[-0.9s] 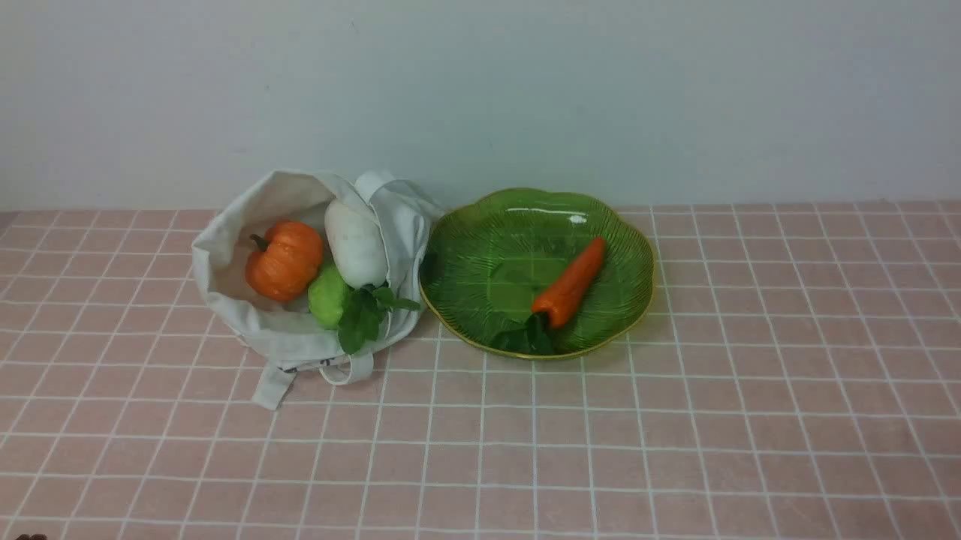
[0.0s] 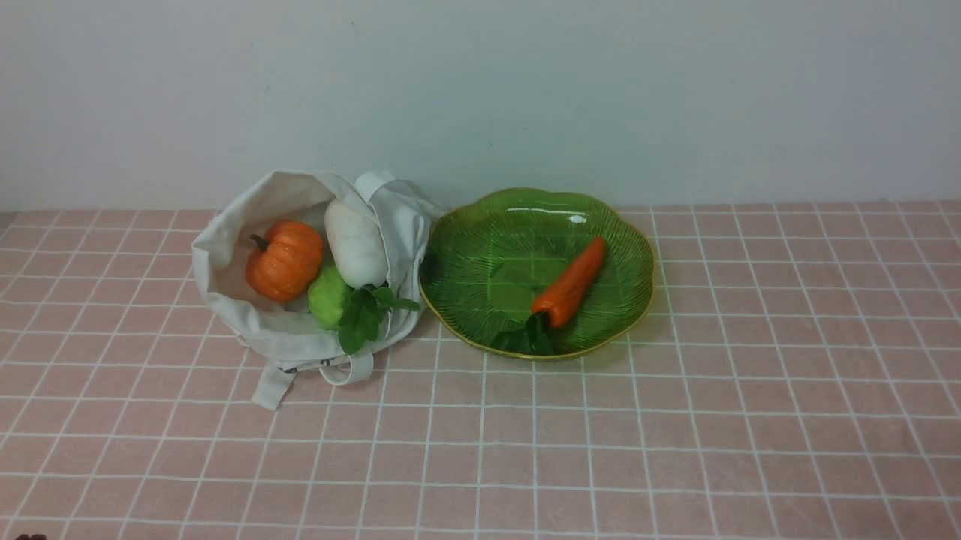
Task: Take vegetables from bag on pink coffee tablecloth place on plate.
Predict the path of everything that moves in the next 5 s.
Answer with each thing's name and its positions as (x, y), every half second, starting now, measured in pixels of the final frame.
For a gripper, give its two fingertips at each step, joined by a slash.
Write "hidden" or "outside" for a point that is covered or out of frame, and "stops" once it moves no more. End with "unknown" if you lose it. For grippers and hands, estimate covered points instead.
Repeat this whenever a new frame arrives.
small orange pumpkin: (284, 261) (284, 261) (284, 261) (284, 261) (284, 261) (284, 261) (284, 261) (280, 264) (272, 266) (285, 243) (370, 220)
robot's left gripper: outside outside (122, 509)/(122, 509) (94, 315)/(94, 315) (243, 290)/(243, 290) (295, 241)/(299, 242) (275, 209)/(328, 222) (279, 240)/(331, 250) (271, 245)/(312, 256) (277, 232)/(322, 244) (396, 167)/(445, 180)

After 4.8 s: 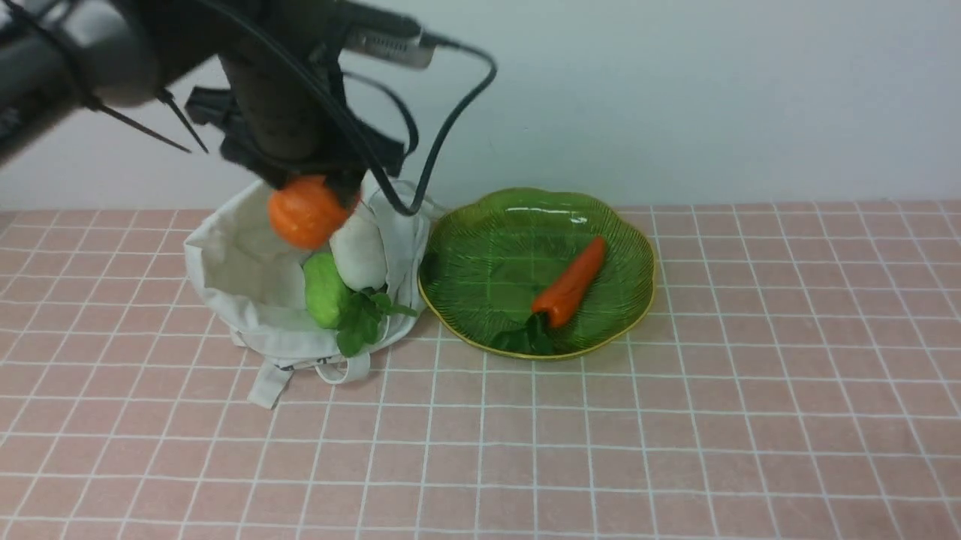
small orange pumpkin: (311, 210) (458, 236) (522, 255) (527, 264) stops
robot's left gripper: (302, 178)/(354, 192) (501, 198)/(542, 215) (495, 212)/(548, 240) (415, 93)/(433, 104) (154, 315)/(154, 315) (33, 471)/(33, 471) (47, 485)/(47, 485) (74, 520)/(74, 520) outside stops

